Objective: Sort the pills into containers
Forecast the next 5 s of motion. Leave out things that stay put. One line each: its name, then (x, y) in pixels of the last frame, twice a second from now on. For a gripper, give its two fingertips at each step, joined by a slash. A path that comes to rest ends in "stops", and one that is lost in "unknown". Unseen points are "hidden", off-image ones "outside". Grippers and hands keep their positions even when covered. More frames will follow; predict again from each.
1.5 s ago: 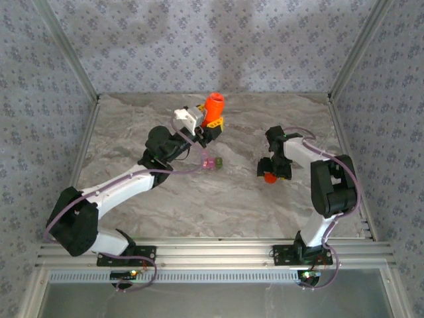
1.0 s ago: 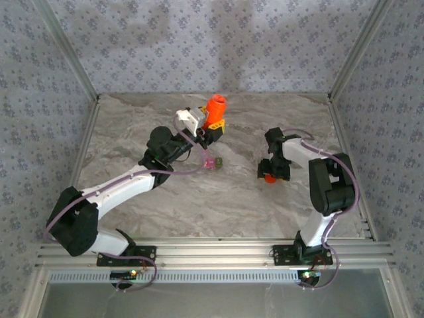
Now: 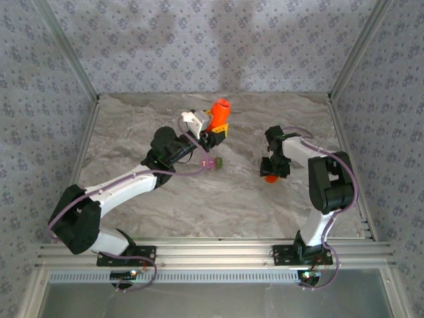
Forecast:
orange pill bottle: (218, 115) (220, 125) (223, 134) (222, 139) (222, 142) (223, 145) (223, 146) (223, 145) (223, 146) (222, 145) (221, 143)
orange bottle cap: (271, 177) (265, 146) (258, 115) (252, 117) (245, 121) (234, 130) (234, 133) (232, 136) (231, 139) (229, 137) (228, 136)
robot's left gripper: (218, 115)/(227, 124) (222, 125)/(229, 136) (223, 132)/(230, 143) (225, 138)/(231, 149) (222, 141)/(227, 151) (222, 143)/(227, 154) (222, 144)/(226, 155) (222, 144)/(226, 155) (221, 145)/(225, 157) (220, 147)/(224, 158) (217, 144)/(222, 154)
robot's right gripper: (265, 176)/(276, 177) (259, 134)/(269, 136) (255, 113)/(265, 115) (248, 115)/(255, 116) (241, 121)/(247, 120) (232, 131)/(238, 130) (233, 133)/(239, 131) (230, 137)/(236, 135) (228, 141)/(234, 139) (226, 143)/(232, 141) (223, 138)/(230, 138)

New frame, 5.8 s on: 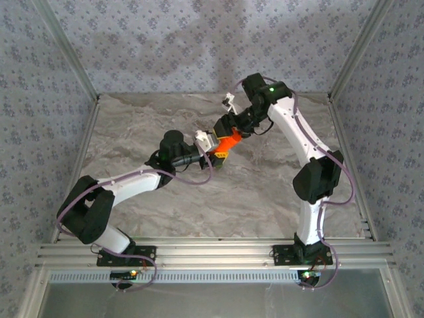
orange pill bottle: (227, 142) (227, 141) (227, 137) (227, 133) stops
orange bottle cap: (234, 134) (235, 134) (233, 128) (232, 122) stops
robot's left gripper: (223, 141)/(228, 152) (224, 140)/(229, 152) (224, 133)/(230, 143) (228, 133)/(234, 142) stops
robot's right gripper: (215, 138)/(226, 139) (225, 115)/(238, 119) (249, 114)/(262, 114) (231, 119)/(246, 116) (227, 118)/(242, 114) (227, 118)/(242, 114) (227, 121)/(240, 118) (227, 123)/(238, 119) (225, 126)/(235, 124) (220, 127)/(234, 125) (229, 122)/(244, 119)

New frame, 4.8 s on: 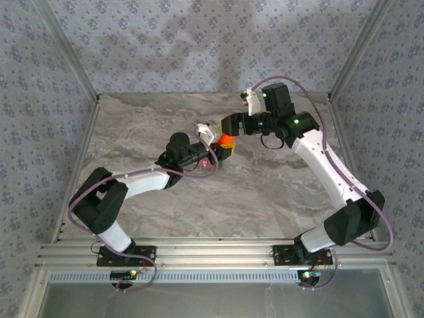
orange pill bottle: (226, 134) (228, 132) (229, 132) (229, 132) (231, 133) (233, 134) (233, 131) (231, 126) stops
orange bottle cap: (228, 125) (232, 122) (234, 121) (235, 122) (236, 123) (238, 125) (237, 121) (236, 115) stops
robot's right gripper: (221, 126)/(237, 124) (232, 120)/(246, 116) (229, 125)/(242, 121) (231, 124)/(239, 122) (229, 125)/(238, 126) (226, 121)/(241, 127) (253, 108)/(268, 107) (238, 120)/(250, 114) (233, 119)/(242, 112) (232, 118)/(238, 114) (229, 115)/(236, 115)

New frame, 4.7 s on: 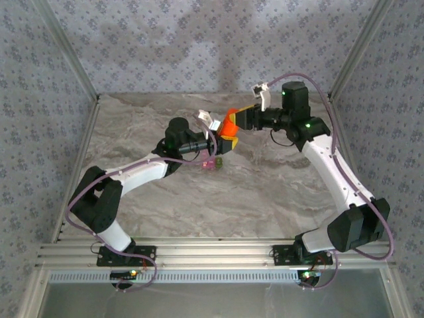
robot's left gripper: (233, 130)/(237, 139) (227, 127)/(235, 135) (231, 126)/(239, 135) (229, 125)/(236, 133) (232, 131)/(236, 139) (232, 131)/(236, 139) (232, 131)/(236, 139) (229, 130)/(234, 138) (224, 129)/(232, 137) (229, 127)/(236, 135) (230, 126)/(235, 136)
robot's right gripper: (231, 117)/(237, 114) (228, 113)/(236, 115) (224, 112)/(239, 114) (248, 103)/(262, 103) (235, 113)/(245, 107) (231, 115)/(240, 110) (231, 116)/(237, 112) (226, 115)/(233, 113) (222, 113)/(232, 114) (227, 111)/(242, 111) (241, 110)/(251, 105)

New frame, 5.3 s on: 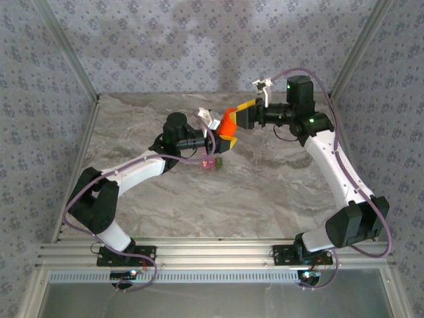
orange bottle cap: (231, 113) (231, 113) (227, 112) stops
robot's right gripper: (231, 115)/(238, 109) (230, 116)/(236, 112) (226, 114)/(232, 111) (220, 112)/(228, 111) (229, 111)/(242, 109) (237, 108)/(246, 102) (222, 118)/(229, 111) (221, 119)/(229, 112) (221, 114)/(229, 106) stops

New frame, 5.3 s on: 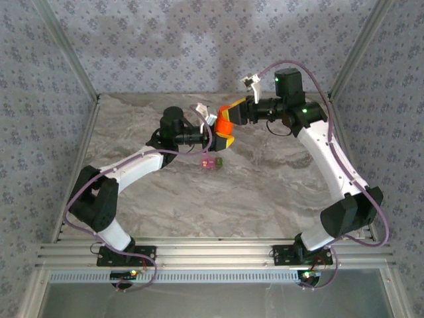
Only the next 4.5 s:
robot's right gripper: (224, 114)/(229, 109) (221, 113)/(229, 109) (219, 111)/(231, 109) (241, 106)/(255, 101) (231, 110)/(242, 103) (227, 114)/(236, 108) (225, 112)/(232, 109) (221, 111)/(232, 109) (244, 108)/(258, 104) (234, 114)/(244, 108)

